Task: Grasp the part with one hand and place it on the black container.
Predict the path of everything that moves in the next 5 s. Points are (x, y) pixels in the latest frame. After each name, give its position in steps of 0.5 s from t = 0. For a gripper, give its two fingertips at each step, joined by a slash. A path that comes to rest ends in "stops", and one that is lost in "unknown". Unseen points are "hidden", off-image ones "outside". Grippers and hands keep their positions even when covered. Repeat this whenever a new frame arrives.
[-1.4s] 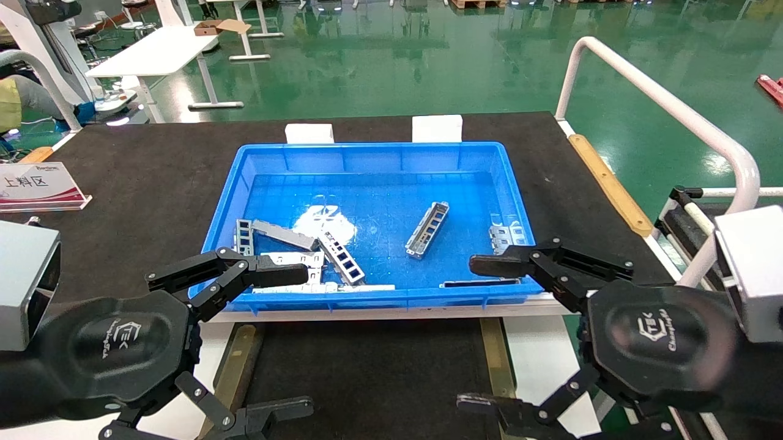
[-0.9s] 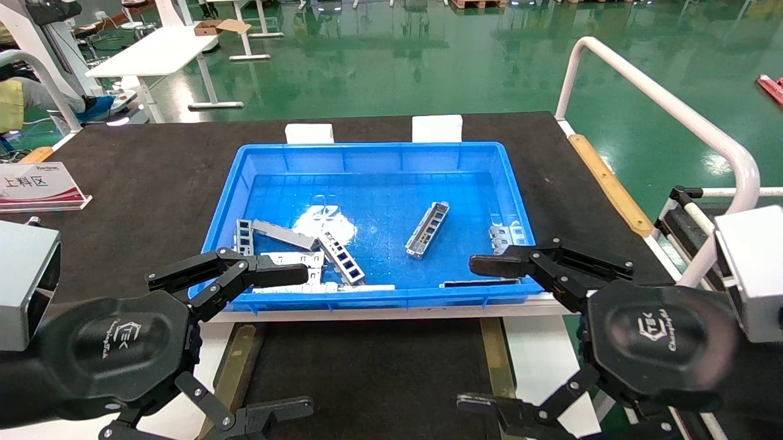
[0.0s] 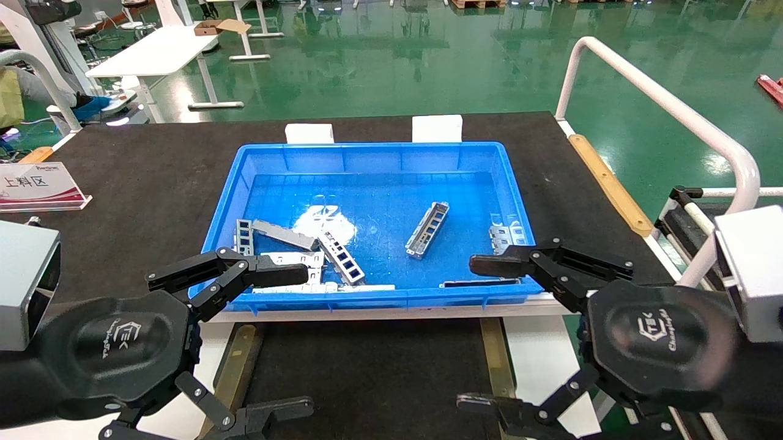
grey slotted metal bracket: (427, 229) (427, 229) (427, 229) (427, 229) (427, 229) (427, 229) (427, 229) (427, 229) (427, 228) (434, 211) (443, 190)
robot's left gripper: (291, 398)/(291, 289) (303, 367)/(296, 269) (355, 308)/(335, 235) (423, 258)/(395, 204) (450, 224)/(418, 184) (443, 235)/(412, 201) (435, 248)/(403, 216) (435, 252)/(405, 224) (427, 249)/(408, 231) (426, 237)/(416, 228) (435, 206)/(426, 198)
robot's right gripper: (469, 403)/(469, 263) (469, 403)/(469, 263) (469, 403)/(469, 263) (469, 403)/(469, 263) (469, 403)/(469, 263) (469, 403)/(469, 263) (469, 403)/(469, 263) (465, 396)/(466, 267) (452, 372)/(454, 283) (443, 340)/(444, 307) (442, 327)/(443, 319)

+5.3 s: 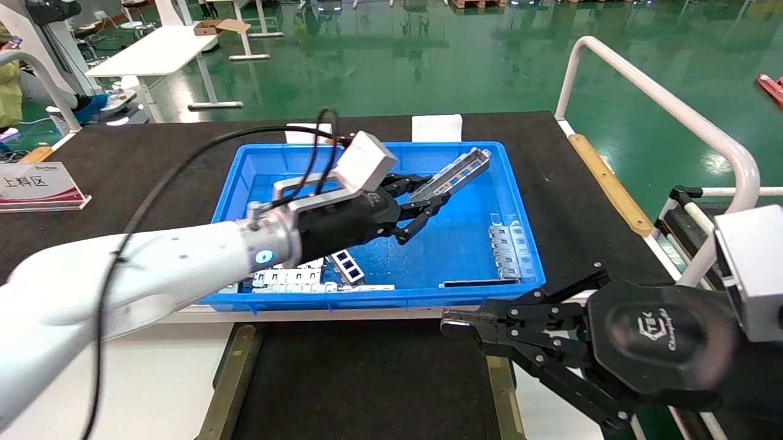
grey slotted metal bracket: (449, 177) (452, 235) (445, 321) (429, 405) (412, 405) (402, 390) (387, 370) (380, 365) (381, 365) (383, 372) (383, 372)
robot's left gripper: (440, 206)/(431, 196) (439, 260)/(430, 246) (424, 354)/(416, 338) (417, 435)/(409, 420) (409, 429)/(399, 420) (400, 406)/(389, 401) (387, 388)/(377, 386) (382, 382)/(371, 382) (383, 385)/(373, 385) (386, 388)/(373, 388) (396, 392)/(370, 388)
robot's right gripper: (442, 327)/(443, 320) (442, 327)/(442, 320) (442, 327)/(442, 320) (442, 327)/(442, 320) (442, 327)/(442, 320) (442, 327)/(442, 320) (442, 327)/(442, 320) (442, 327)/(442, 320) (442, 327)/(442, 320) (442, 331)/(443, 316) (446, 355)/(448, 295)

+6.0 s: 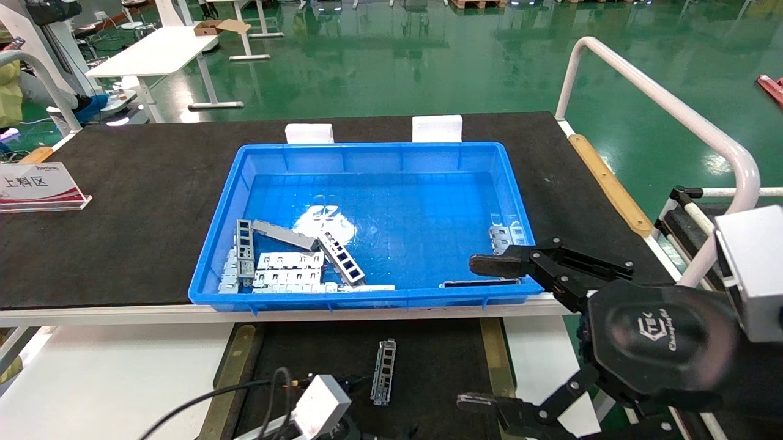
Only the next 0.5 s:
robot's left gripper: (403, 437)/(369, 393) outside/(355, 400)

